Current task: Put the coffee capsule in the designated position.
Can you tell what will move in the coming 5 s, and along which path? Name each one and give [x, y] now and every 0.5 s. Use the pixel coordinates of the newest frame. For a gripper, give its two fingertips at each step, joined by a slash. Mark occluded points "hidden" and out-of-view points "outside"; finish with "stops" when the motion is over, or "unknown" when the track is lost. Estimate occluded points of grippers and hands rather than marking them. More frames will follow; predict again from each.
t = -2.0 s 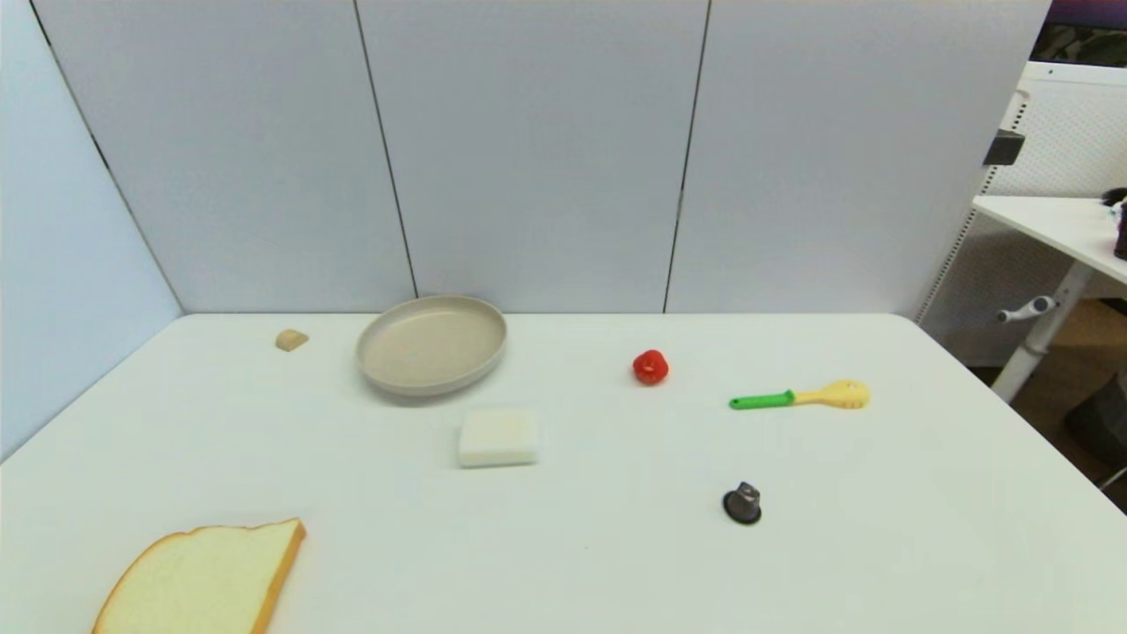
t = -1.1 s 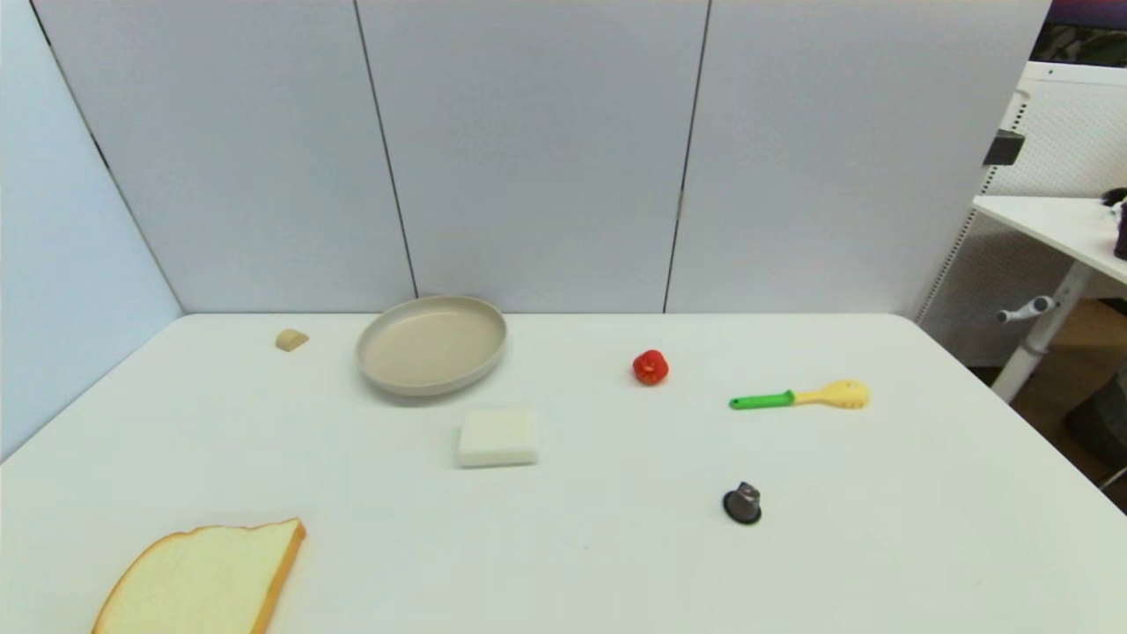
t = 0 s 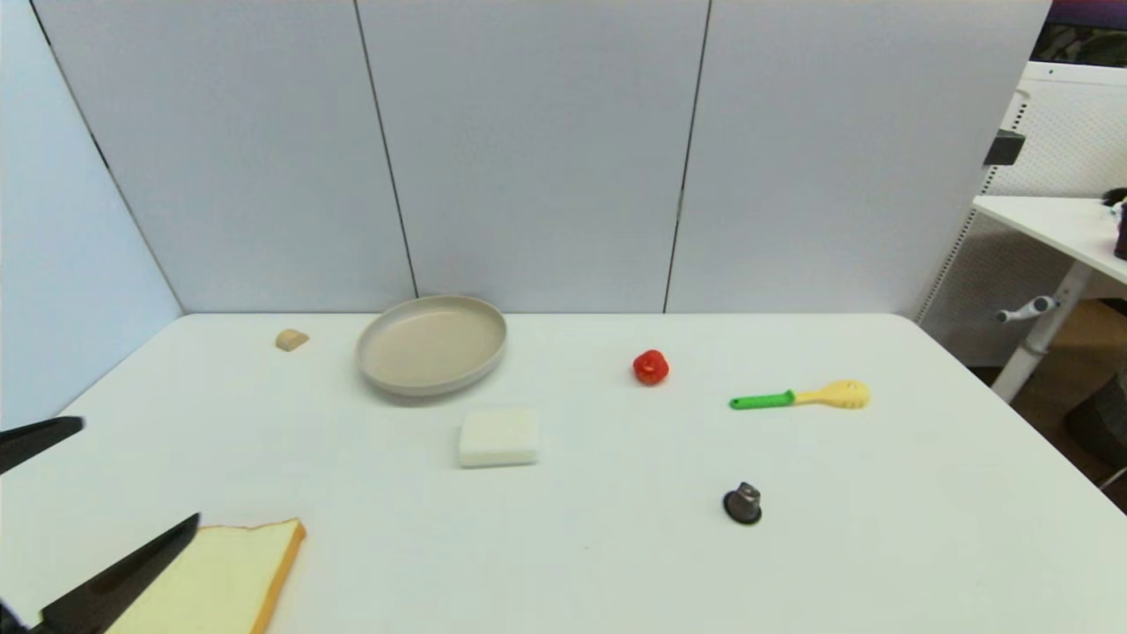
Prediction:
robot's left gripper: [21, 445]/[150, 533] [400, 405]/[477, 516] [583, 447]/[659, 564] [679, 442]/[769, 537] [728, 461]/[831, 542] [730, 485]/[827, 565] [722, 470]/[820, 542] [729, 468]/[827, 537] [726, 473]/[821, 541] [733, 462]/[828, 527] [731, 463]/[826, 528]

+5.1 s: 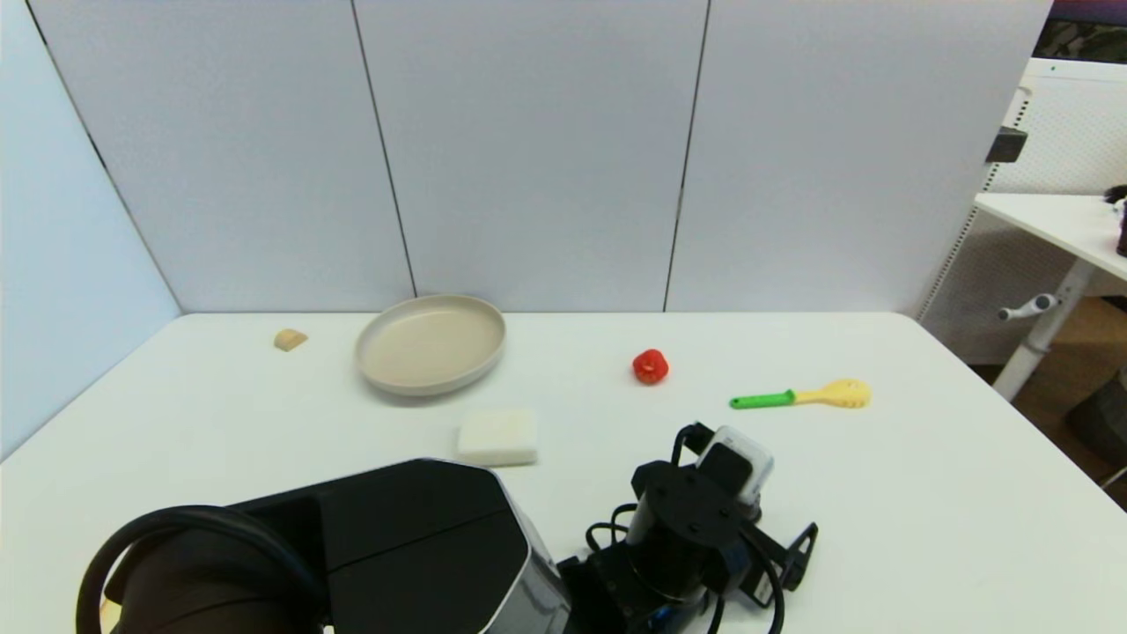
dark coffee capsule: [743, 504] [748, 490] [753, 476] hidden hidden hidden hidden [336, 337] stops
robot's left gripper: [732, 464]/[822, 525] [756, 481]/[783, 499] [762, 469]/[779, 480] [619, 298]/[635, 303] [369, 218]/[383, 219] [310, 262]/[323, 263] [327, 287]/[338, 287] [330, 303]/[351, 304] [309, 294]/[357, 297] [231, 244]/[306, 251] [51, 306]/[172, 324]

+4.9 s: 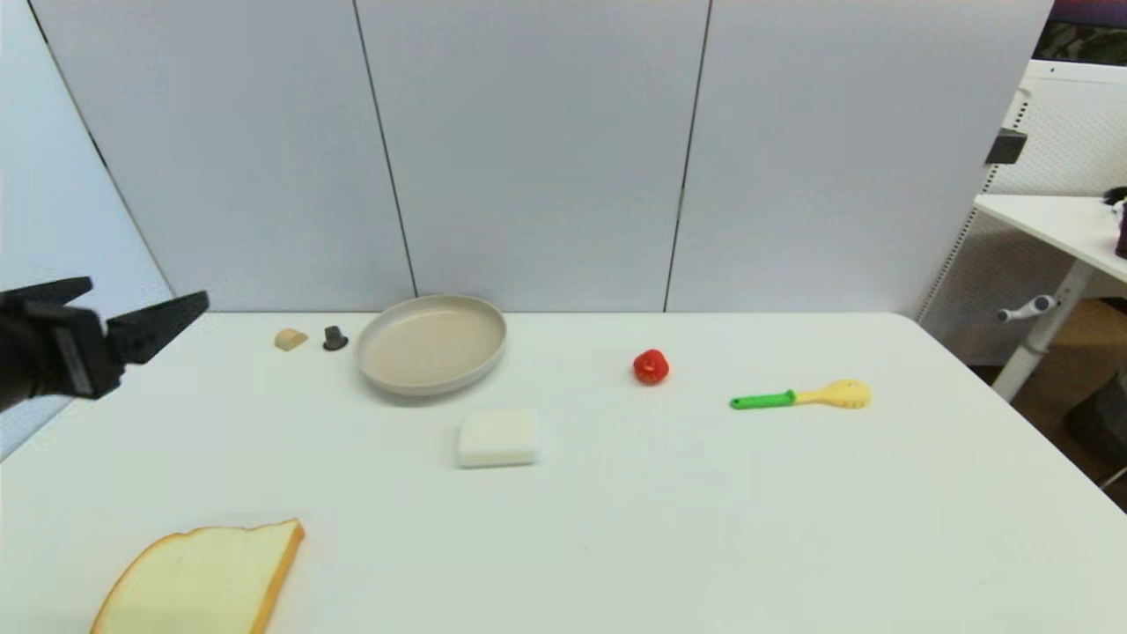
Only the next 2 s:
robot's left gripper: [105, 272]/[214, 285] outside/[77, 472] outside outside outside

